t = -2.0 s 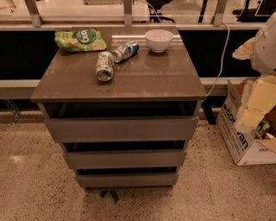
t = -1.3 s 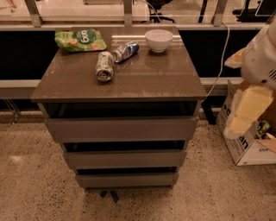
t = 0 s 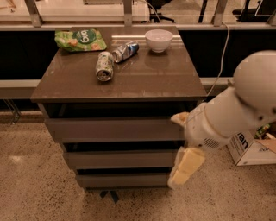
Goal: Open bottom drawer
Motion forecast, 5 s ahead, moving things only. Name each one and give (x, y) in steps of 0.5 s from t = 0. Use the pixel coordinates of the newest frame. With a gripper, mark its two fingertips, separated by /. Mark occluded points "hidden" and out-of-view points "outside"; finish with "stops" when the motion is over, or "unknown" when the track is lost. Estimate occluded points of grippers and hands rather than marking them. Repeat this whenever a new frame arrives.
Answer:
robot gripper: (172, 119)/(172, 186) (153, 150)/(153, 212) (142, 167)/(142, 219) (140, 173)/(142, 219) (138, 179)/(141, 219) (139, 178)/(142, 219) (140, 184)/(142, 219) (141, 187)/(143, 219) (142, 183)/(143, 219) (144, 180)/(144, 219) (147, 178)/(143, 219)

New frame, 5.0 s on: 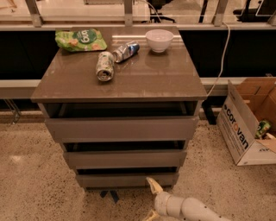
robot gripper: (147, 178)/(143, 219) (145, 175)/(142, 217) (143, 174)/(141, 216) (143, 174)/(144, 214) (145, 170)/(146, 209) (146, 167)/(147, 204) (148, 167)/(147, 202) (148, 167)/(147, 198) (148, 169)/(147, 193) (147, 171)/(147, 192) (147, 173)/(147, 194)

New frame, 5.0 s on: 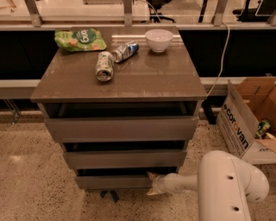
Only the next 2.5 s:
gray drawer: (127, 177) (127, 182) (127, 189) (127, 194) stops
robot gripper: (147, 173)/(147, 194) (147, 183)/(148, 206) (148, 196)/(149, 219) (150, 201)/(150, 219) (151, 199)/(151, 219) (152, 196)/(151, 219)

